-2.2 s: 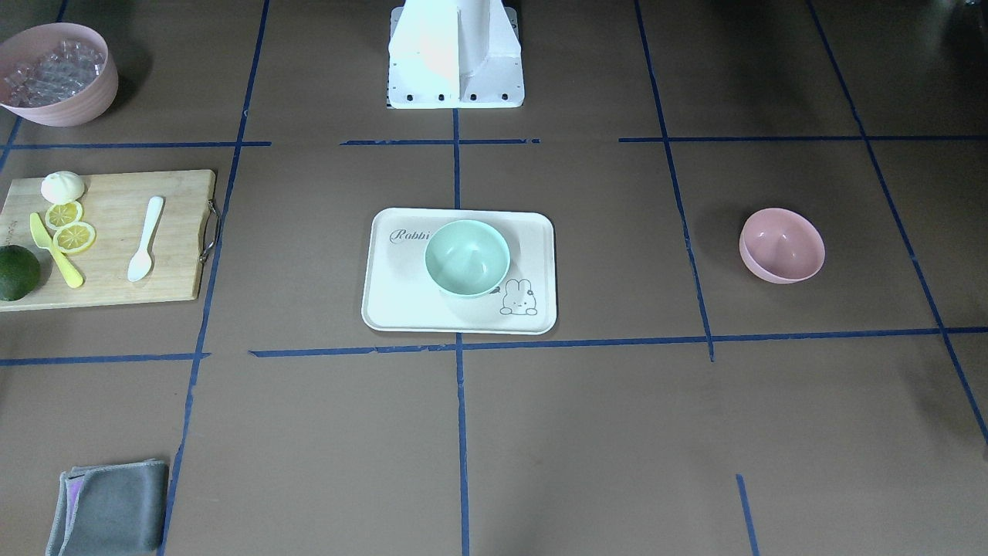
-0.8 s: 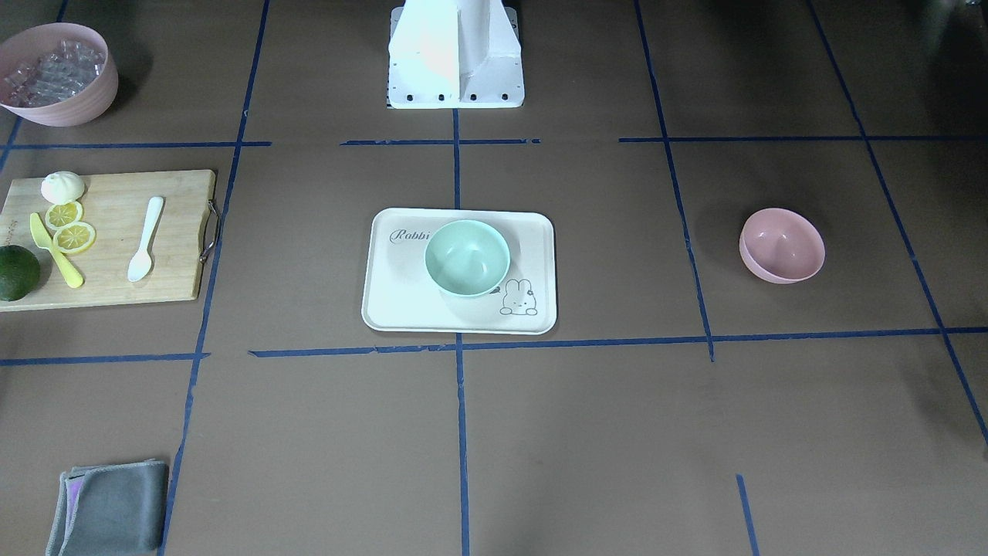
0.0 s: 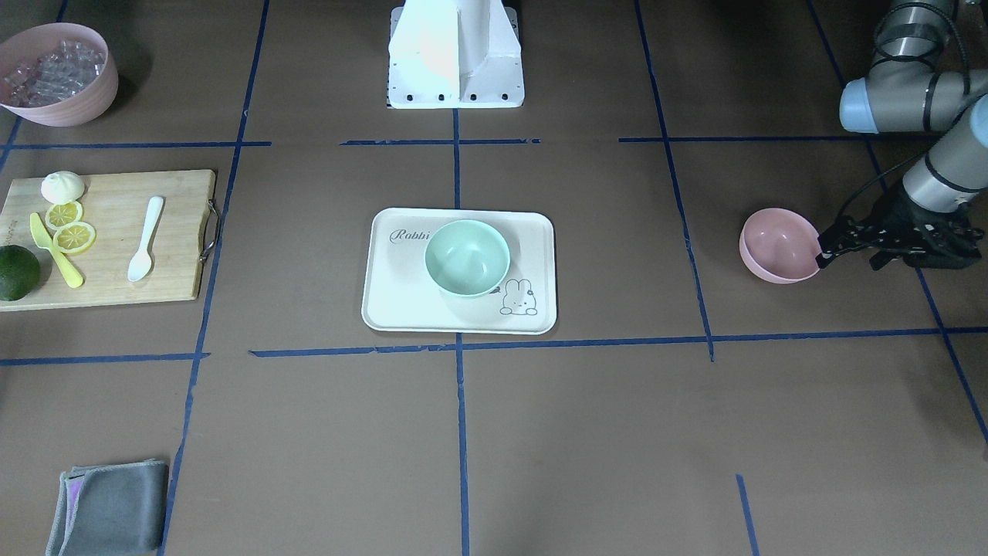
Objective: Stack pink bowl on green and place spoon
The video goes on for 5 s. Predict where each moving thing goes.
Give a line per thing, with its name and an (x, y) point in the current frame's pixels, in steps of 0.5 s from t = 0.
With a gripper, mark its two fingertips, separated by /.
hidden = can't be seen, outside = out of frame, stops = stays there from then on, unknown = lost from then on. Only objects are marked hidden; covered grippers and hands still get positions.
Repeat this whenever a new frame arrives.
small pink bowl: (781, 246) (763, 247) (745, 248) (711, 248) (609, 247) (506, 246) (470, 248) stops
robot's left gripper: (870, 266)/(819, 264) (837, 260)/(798, 257) (798, 245)/(796, 245) (749, 258)/(747, 258) (602, 261)/(600, 261) (518, 241)/(516, 242) (509, 244)/(506, 244) (505, 248)/(502, 249) (510, 249)/(503, 250) (516, 249)/(501, 250) (621, 238)/(565, 240)

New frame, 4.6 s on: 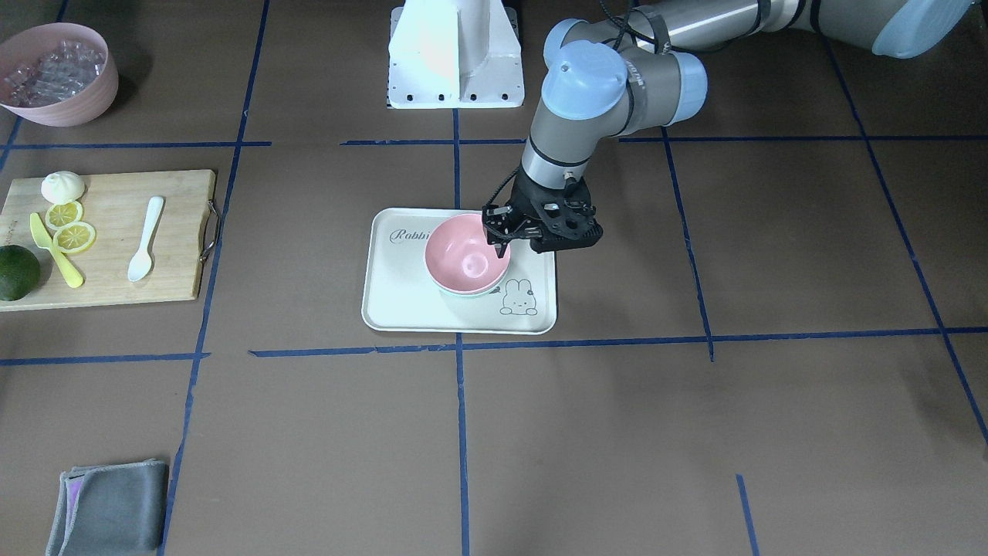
robot's left gripper: (531, 250)/(503, 253) (671, 235)/(612, 234) (900, 230)/(836, 218) outside outside stops
robot's right gripper: outside outside outside (81, 230)/(12, 233) (141, 225)/(81, 227) (172, 222)/(121, 219) (163, 228)/(122, 227) (162, 234)/(129, 233) (161, 233)/(132, 233) stops

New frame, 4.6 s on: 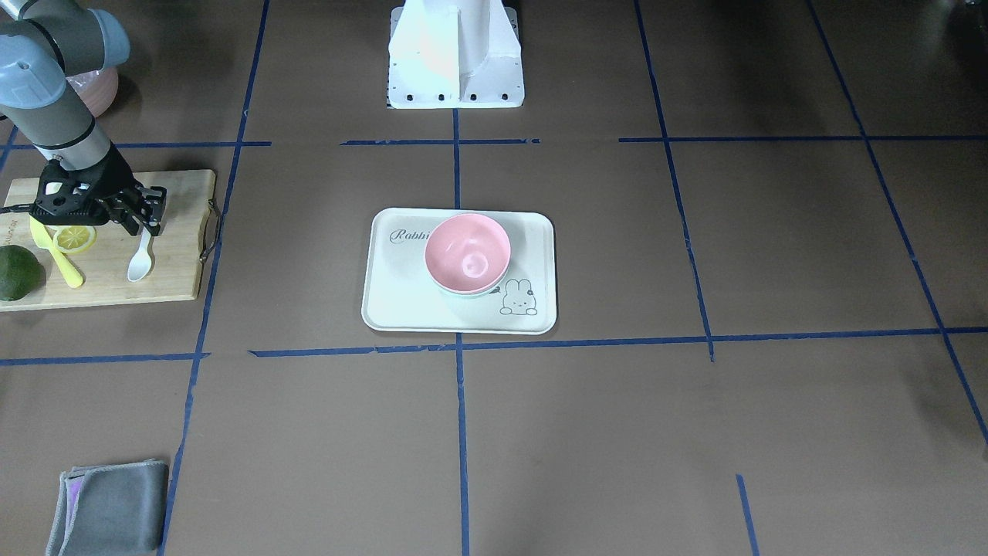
white plastic spoon: (145, 241) (145, 241) (145, 241) (149, 236) (201, 227) (280, 218) (355, 211) (390, 223) (424, 234) (459, 246) (459, 246)
robot's right gripper: (158, 234)/(137, 233) (158, 233)/(141, 233) (157, 232)/(146, 232) (160, 229)/(149, 229) (185, 219)/(173, 220) (268, 218)/(257, 223) (363, 202)/(352, 207) (440, 217)/(430, 222) (465, 221)/(456, 226) (475, 207)/(441, 226) (429, 238)/(371, 260)

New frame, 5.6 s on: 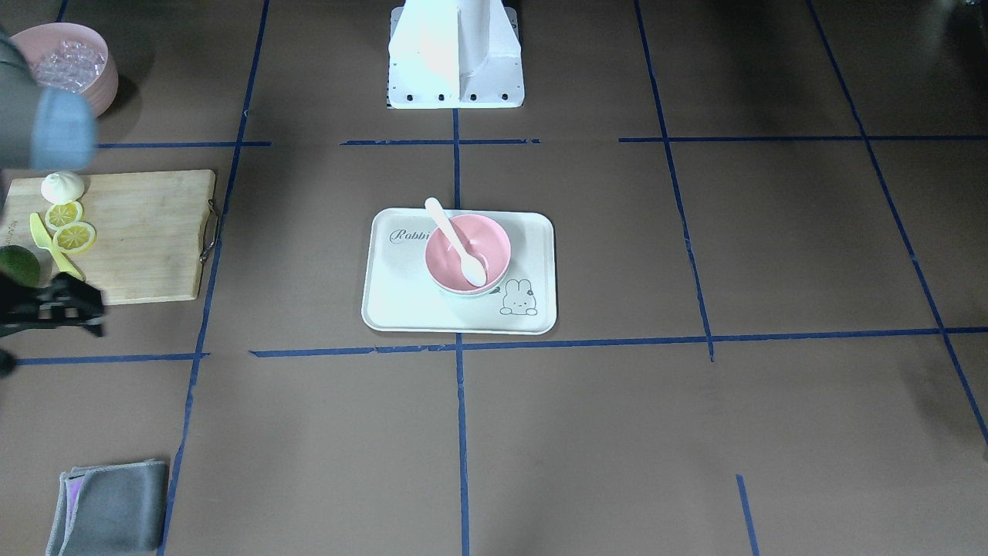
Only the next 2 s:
robot's right gripper: (103, 330)/(18, 361) outside outside outside outside

